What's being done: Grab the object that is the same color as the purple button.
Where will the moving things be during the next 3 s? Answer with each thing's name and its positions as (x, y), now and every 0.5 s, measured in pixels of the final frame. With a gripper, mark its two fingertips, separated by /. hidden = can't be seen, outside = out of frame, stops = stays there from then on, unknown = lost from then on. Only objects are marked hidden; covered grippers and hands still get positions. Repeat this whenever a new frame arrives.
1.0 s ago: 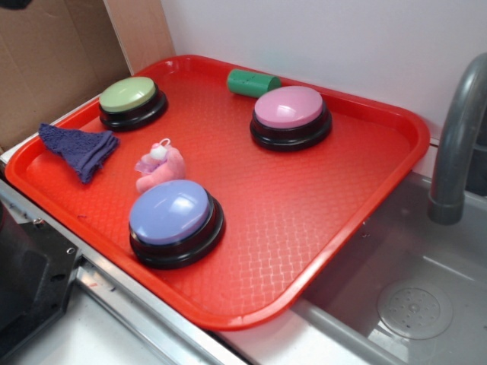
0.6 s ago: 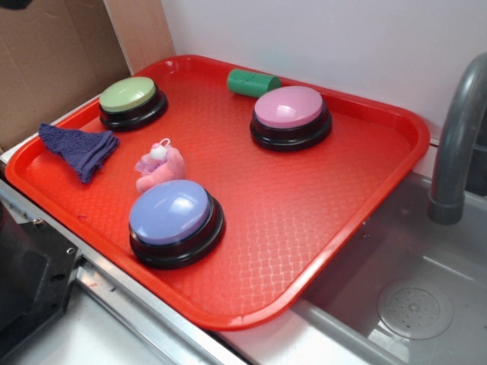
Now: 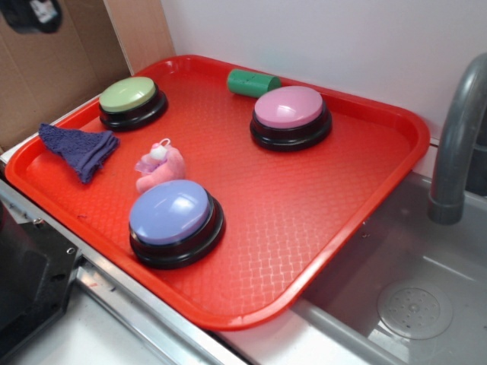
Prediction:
dark purple cloth: (81, 149) (81, 149) (81, 149) (81, 149) (82, 150) (76, 142) (70, 133)
robot's right gripper: outside/(48, 35) (23, 82)/(80, 73) (44, 135)/(98, 121) (70, 162)/(120, 147) (74, 166)/(119, 154) (79, 165)/(113, 155) (75, 159)/(105, 153)

